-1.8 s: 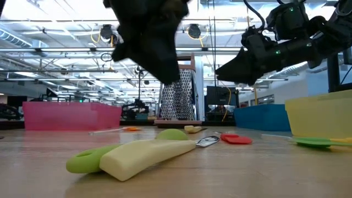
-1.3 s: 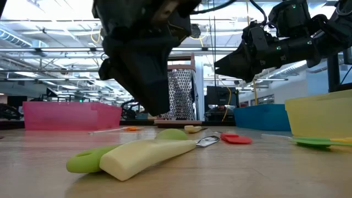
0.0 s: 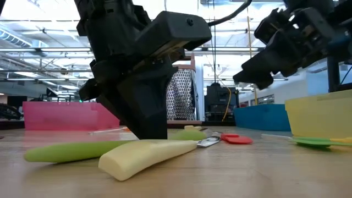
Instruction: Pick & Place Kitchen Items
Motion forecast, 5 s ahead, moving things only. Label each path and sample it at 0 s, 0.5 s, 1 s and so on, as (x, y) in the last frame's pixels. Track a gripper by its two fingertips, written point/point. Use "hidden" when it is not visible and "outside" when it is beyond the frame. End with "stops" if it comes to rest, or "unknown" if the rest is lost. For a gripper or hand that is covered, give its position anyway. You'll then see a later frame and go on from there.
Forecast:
green silicone spoon: (113, 146) (113, 142) (121, 138) (95, 130) (79, 133) (80, 130) (84, 115) (87, 106) (88, 126) (92, 130) (95, 131)
robot's left gripper: (147, 144)/(156, 144) (138, 142)/(142, 146) (139, 142)/(140, 142) (114, 116)/(114, 116) (110, 103)/(112, 105) (82, 139)/(93, 146) (90, 144)/(92, 145) (99, 89)/(99, 89) (91, 73)/(91, 73) (89, 103)/(97, 104) (95, 145)/(104, 148)
robot's right gripper: (243, 64)/(236, 75) (248, 61)/(240, 72) (229, 50)/(227, 58) (225, 53)/(224, 60) (226, 54)/(225, 62) (227, 61)/(227, 69) (227, 61)/(227, 69) (227, 59)/(226, 68) stops

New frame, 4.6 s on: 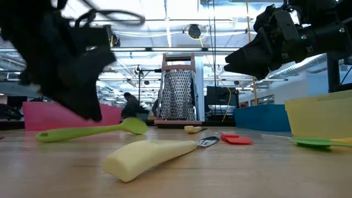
green silicone spoon: (92, 130) (95, 131) (96, 115) (90, 56) (84, 74) (83, 96) (83, 107) hidden hidden hidden hidden
robot's left gripper: (89, 115)/(98, 117) (98, 145)/(105, 147) (98, 117)/(101, 117) (90, 56)/(92, 56) (82, 73)/(84, 73) (79, 105)/(82, 107) (85, 112)/(89, 114) (93, 100)/(100, 102) (105, 73)/(109, 72) (95, 64)/(98, 63) (80, 80)/(81, 81)
robot's right gripper: (227, 58)/(226, 66) (227, 58)/(226, 66) (227, 58)/(226, 66) (227, 58)/(226, 66) (227, 58)/(226, 66) (227, 58)/(226, 66) (227, 58)/(226, 66) (227, 61)/(227, 69) (237, 64)/(236, 76) (231, 18)/(228, 34) (232, 5)/(227, 22)

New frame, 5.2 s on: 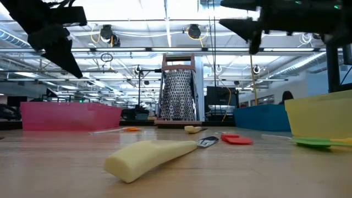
cream-handled knife: (195, 129) (195, 129) (195, 129) (195, 129) (209, 129) (227, 129) (241, 110) (253, 86) (260, 82) (265, 90) (269, 98)
red silicone spatula: (235, 139) (235, 139) (235, 139) (235, 139) (232, 139) (227, 139) stops
robot's left gripper: (82, 76)/(82, 77) (83, 70)/(84, 71) (79, 77)/(79, 77) (81, 84)/(83, 84) (90, 81)/(92, 79) (88, 79)/(88, 78) (85, 79)/(86, 77) (85, 79)/(86, 76) stops
robot's right gripper: (220, 3)/(219, 20) (178, 41)/(187, 51) (192, 94)/(205, 99) (191, 113)/(204, 118) (206, 134)/(214, 135) (235, 132)/(239, 131) (230, 117)/(233, 116) (240, 76)/(243, 75) (262, 93)/(265, 92) (268, 117)/(272, 116) (261, 110)/(268, 109)

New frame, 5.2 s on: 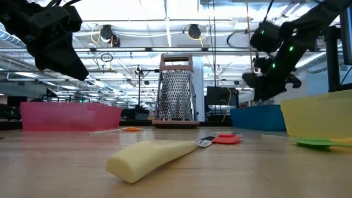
cream-handled knife: (155, 155) (155, 155) (155, 155) (155, 155) (155, 155) (167, 157) (173, 149) (176, 139) (165, 38) (182, 46) (231, 53)
red silicone spatula: (227, 139) (227, 139) (227, 139) (227, 139) (227, 139) (228, 139) (243, 137) (260, 134) (261, 136) stops
robot's left gripper: (86, 78)/(88, 74) (86, 78)/(88, 75) (86, 78)/(88, 75) (87, 78)/(87, 75) (87, 78)/(87, 75) (88, 79)/(89, 76) (91, 80)/(94, 76) (95, 78)/(99, 74) stops
robot's right gripper: (255, 97)/(262, 97) (223, 43)/(224, 48) (207, 9)/(205, 19) outside/(188, 5) (175, 44)/(164, 61) (192, 122)/(176, 129) (217, 154)/(194, 151) (193, 136)/(188, 136) (163, 31)/(161, 33) (165, 37)/(165, 38) (225, 55)/(227, 55)

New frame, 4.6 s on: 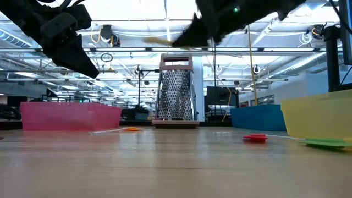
cream-handled knife: (186, 47) (236, 60) (254, 90) hidden hidden hidden hidden hidden hidden hidden hidden
robot's left gripper: (97, 76)/(99, 74) (97, 76)/(99, 74) (97, 76)/(98, 74) (97, 76)/(98, 74) (97, 76)/(98, 74) (97, 76)/(98, 74) (77, 77)/(68, 73) (54, 104)/(33, 107) (60, 104)/(42, 106) (10, 99)/outside outside
robot's right gripper: (178, 44)/(180, 45) (232, 60)/(234, 59) (255, 99)/(257, 99) (267, 113)/(271, 113) (269, 116)/(275, 116) (251, 100)/(255, 100) (221, 62)/(223, 65) (208, 33)/(207, 38) (204, 32)/(205, 34) (209, 13)/(207, 19) (214, 9)/(209, 19)

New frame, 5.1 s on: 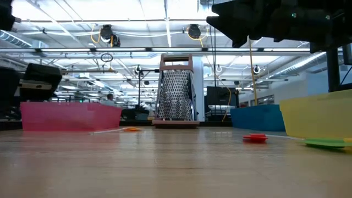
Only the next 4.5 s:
cream-handled knife: hidden (107, 118) (150, 89) (162, 74) (164, 70) (164, 70) (170, 76) (196, 72) (240, 69) (274, 90)
robot's left gripper: outside (69, 137)/(62, 139) (166, 85)/(165, 86) (179, 68)/(179, 69) (183, 63)/(182, 64) (184, 62)/(184, 62) (183, 63)/(183, 64) (181, 65)/(181, 65) (178, 69)/(178, 69) (175, 75)/(174, 75)
robot's right gripper: (214, 9)/(209, 19) (205, 38)/(203, 45) (202, 52)/(201, 56) (201, 53)/(199, 57) (199, 56)/(198, 60) (198, 57)/(198, 59) (201, 62)/(200, 63) (214, 60)/(214, 61) (261, 53)/(262, 53) (281, 75)/(285, 74)

